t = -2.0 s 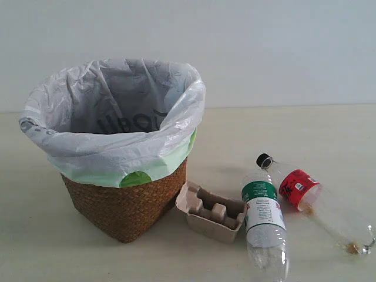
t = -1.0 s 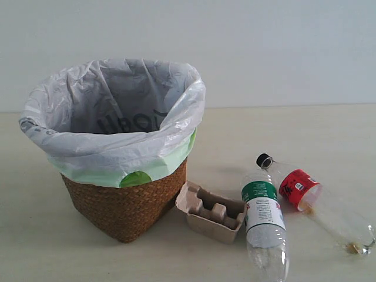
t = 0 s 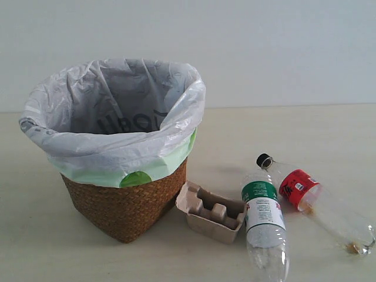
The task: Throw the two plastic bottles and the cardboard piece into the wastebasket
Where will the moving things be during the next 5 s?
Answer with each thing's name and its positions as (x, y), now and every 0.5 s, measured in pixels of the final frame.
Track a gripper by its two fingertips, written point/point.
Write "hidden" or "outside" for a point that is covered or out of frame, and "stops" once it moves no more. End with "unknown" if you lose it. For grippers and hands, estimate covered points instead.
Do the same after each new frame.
clear plastic bottle with red label: (318, 206) (318, 206) (318, 206) (318, 206) (318, 206) (317, 206) (315, 207) (311, 205) (308, 192) (303, 114) (266, 57)
robot's right gripper: outside outside (371, 144)/(371, 144) outside (338, 177)/(363, 169) (321, 202)/(348, 189) (315, 216)/(340, 203) (304, 227)/(328, 215) (304, 224)/(325, 215) (308, 105)/(334, 100) (248, 17)/(277, 19)

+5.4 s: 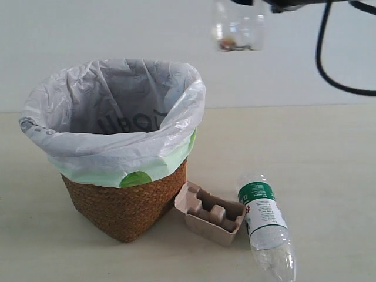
clear plastic bottle with red label: (237, 12) (240, 18) (178, 13) (119, 73) (105, 131) (116, 128) (143, 126) hidden hidden hidden hidden
clear plastic bottle with green label: (267, 226) (267, 226) (267, 226) (267, 226) (267, 226) (267, 226) (267, 226) (267, 226) (269, 227) (275, 225) (311, 158)
robot's right gripper: outside (365, 17)/outside outside (238, 27)/(288, 28) (342, 120)/outside (299, 166)/(336, 168) (243, 188)/(280, 186) (253, 210)/(291, 206) (252, 229)/(290, 227) (257, 243)/(289, 240) (273, 186)/(306, 178)

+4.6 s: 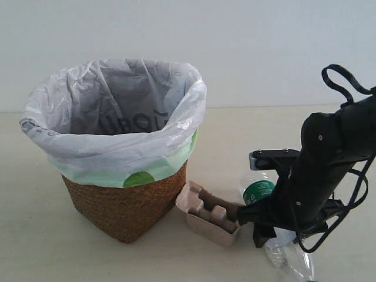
clear plastic bottle with green label: (276, 225) (320, 141) hidden (224, 15) hidden (252, 40) (336, 40) (248, 26) (137, 49) (82, 134) (135, 141)
robot's right gripper: (258, 242)/(291, 239) (296, 157)/(331, 148) (366, 97)/outside outside outside (163, 4)/(198, 25) (294, 57)/(335, 51) (196, 18)/(230, 29) outside (241, 15)/(284, 31) (288, 143)/(332, 144)

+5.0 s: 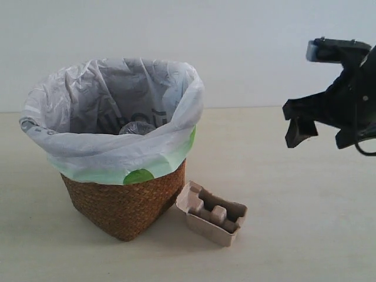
brown cardboard egg-carton piece: (211, 214) (211, 214) (211, 214) (211, 214) (211, 214) (211, 213) (210, 213) (222, 208) (289, 163) (327, 62) (242, 9)
robot's right gripper: (288, 143)/(332, 144) (221, 199)/(258, 186) (226, 210)/(256, 200) (222, 211)/(248, 208) (223, 213)/(250, 211) (228, 222)/(256, 221) (227, 228)/(254, 228) (238, 221)/(243, 221) (328, 153)/(330, 153) outside outside

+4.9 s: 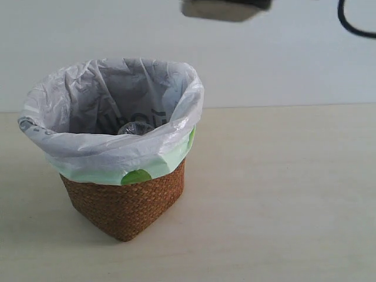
brown cardboard egg-carton piece: (224, 5) (313, 25) (359, 38) (343, 38) (168, 115) (10, 223) (7, 268) (8, 271) stops
robot's right gripper: outside outside (350, 24)/(353, 24) (356, 29)/(359, 29) (242, 12)/(244, 13) outside/(218, 14) (310, 49)/(349, 51) (301, 118)/(339, 122) (242, 195)/(277, 198) (211, 225)/(249, 223) outside

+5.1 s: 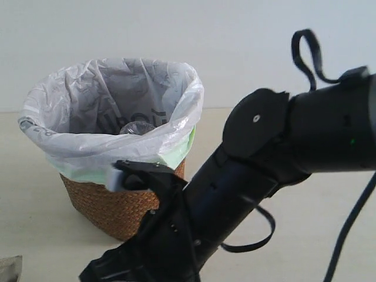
brown cardboard egg-carton piece: (8, 271) (8, 271) (9, 271) (13, 272) (15, 273) (84, 271) (194, 235) (249, 203) (258, 204) (258, 206) (254, 203)
robot's right gripper: outside outside outside outside outside outside (219, 248)/(219, 248) (273, 205)/(273, 205) (259, 202)/(279, 198) (257, 198)/(279, 195) (254, 203)/(276, 200)

